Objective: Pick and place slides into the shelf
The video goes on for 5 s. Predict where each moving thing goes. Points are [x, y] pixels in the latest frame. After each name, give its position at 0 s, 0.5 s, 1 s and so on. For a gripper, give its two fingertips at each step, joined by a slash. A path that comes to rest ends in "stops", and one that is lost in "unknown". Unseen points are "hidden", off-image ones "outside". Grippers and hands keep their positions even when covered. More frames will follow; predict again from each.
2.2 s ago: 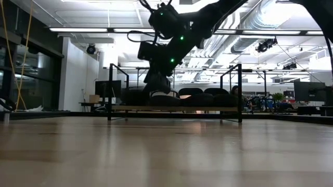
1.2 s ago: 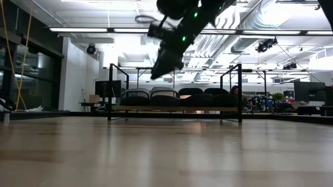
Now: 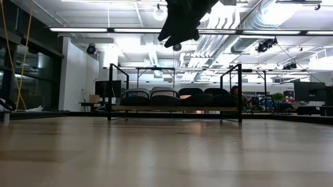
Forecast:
robot's left gripper: outside outside outside outside outside outside outside outside outside outside [95, 9]/[93, 4]
robot's right gripper: [160, 39]/[165, 45] [160, 19]/[163, 29] outside outside outside outside outside outside outside outside outside/[264, 4]

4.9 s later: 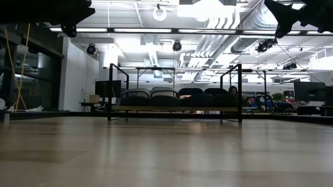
robot's left gripper: [96, 6]/[93, 1] [95, 22]/[93, 17] [94, 27]/[92, 23] [95, 36]/[92, 32] [94, 45]/[92, 42] [93, 56]/[91, 55] [91, 63]/[88, 62] [85, 64]/[80, 64] stops
robot's right gripper: outside/[264, 1] outside/[261, 13] [271, 3]/[259, 18] [268, 13]/[257, 26] [271, 45]/[259, 52] [274, 52]/[261, 58] stops

